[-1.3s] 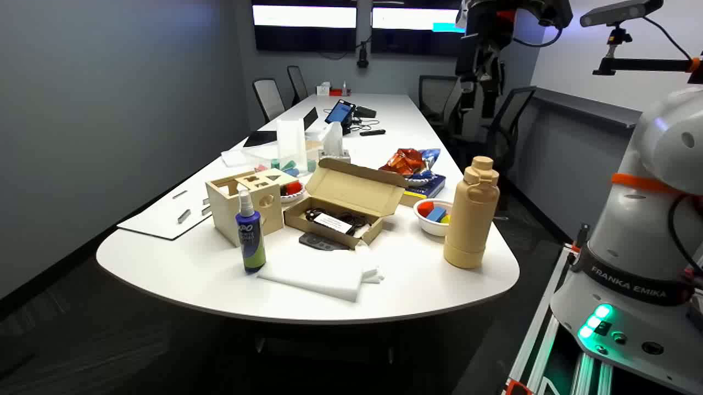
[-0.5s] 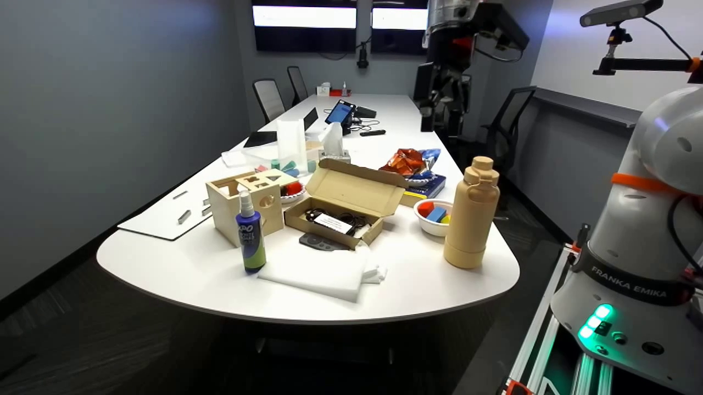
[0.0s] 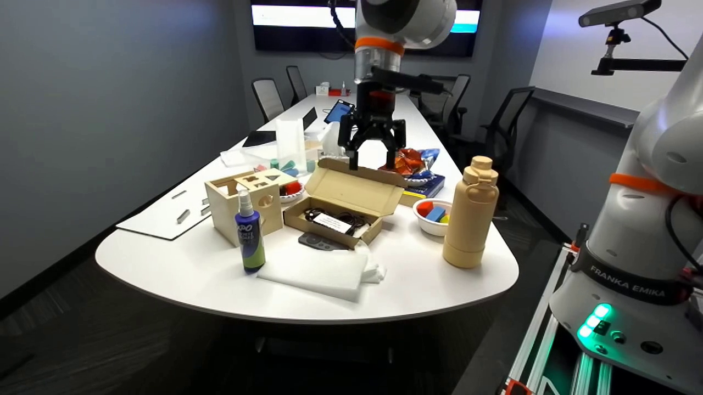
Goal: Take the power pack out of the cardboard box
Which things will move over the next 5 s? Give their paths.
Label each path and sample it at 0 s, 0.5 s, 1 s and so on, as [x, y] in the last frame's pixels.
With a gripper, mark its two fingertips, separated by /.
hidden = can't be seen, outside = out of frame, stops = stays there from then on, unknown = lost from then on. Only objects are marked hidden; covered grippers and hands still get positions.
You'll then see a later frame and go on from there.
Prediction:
gripper: [390, 169]/[357, 171] [356, 191]/[327, 194] [350, 201]/[326, 209] [348, 206]/[326, 216] [346, 210]/[325, 223] [345, 207]/[324, 221] [343, 210]/[322, 225] [344, 213]/[323, 229] [344, 214]/[324, 230] [345, 215]/[324, 231] [349, 220]/[327, 234]

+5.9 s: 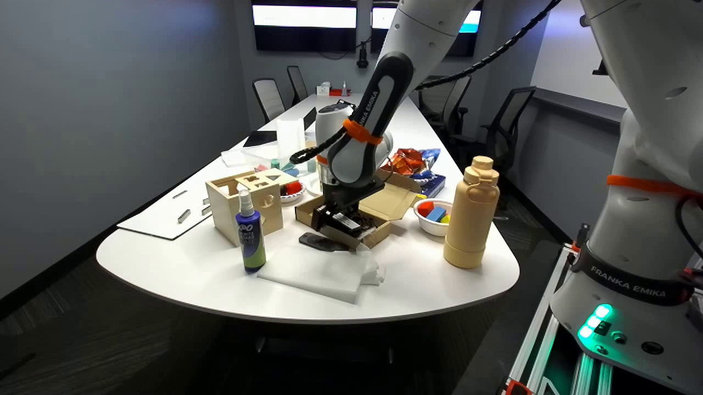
gripper: [346, 226]/[331, 235] [344, 223]/[328, 230] [339, 211]/[322, 216] [338, 185]/[319, 189] [347, 188]/[320, 195] [353, 210]/[327, 219] [352, 213]/[327, 222] [354, 211]/[329, 220] [353, 212]/[329, 223] [351, 218]/[331, 227] [347, 222]/[333, 228]

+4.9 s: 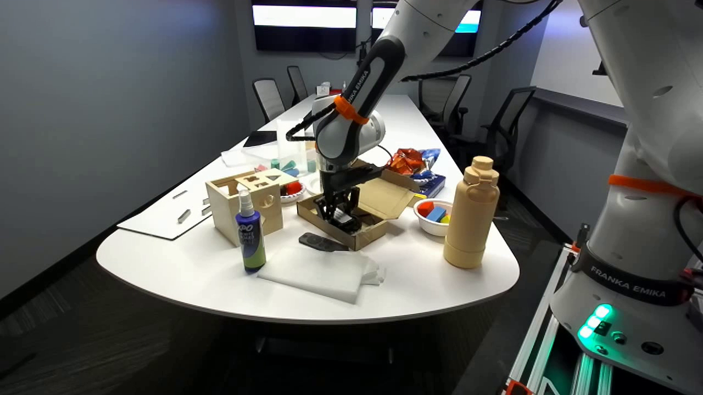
black power pack with cable: [341, 218] [337, 215] [330, 202] [327, 177] [327, 142] [325, 103] [327, 58] [330, 14] [337, 5] [352, 19] [369, 39]
gripper: [348, 222]/[333, 228] [345, 221]/[330, 227] [338, 208]/[323, 213] [333, 183]/[316, 186] [334, 143]/[316, 147] [333, 110]/[313, 114] [336, 69]/[315, 73] [332, 1]/[306, 4] outside/[320, 1] [361, 27]/[337, 35] [379, 44]/[355, 52]

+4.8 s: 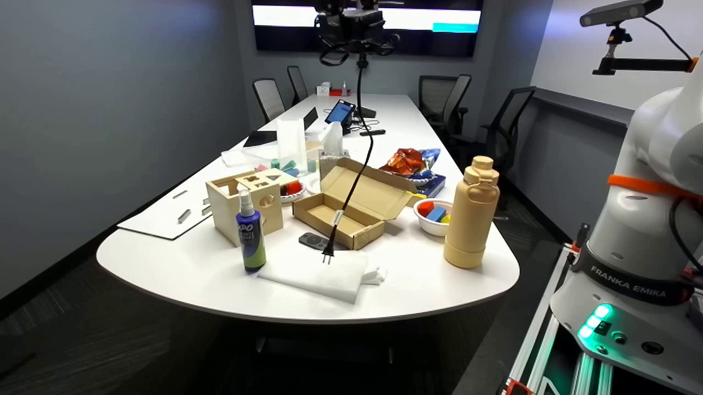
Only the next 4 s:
black power pack with cable: [359, 24] [384, 60] [395, 105] [405, 150] [405, 193] [414, 221] [417, 237] [410, 248] [403, 259]
gripper: [370, 33]/[346, 42] [396, 70]/[373, 79] [421, 113]/[398, 122] [419, 153]/[398, 162] [412, 197]/[394, 205] [422, 224]/[406, 233] [425, 240]/[410, 249] [420, 245]/[401, 256] [410, 226]/[385, 238]

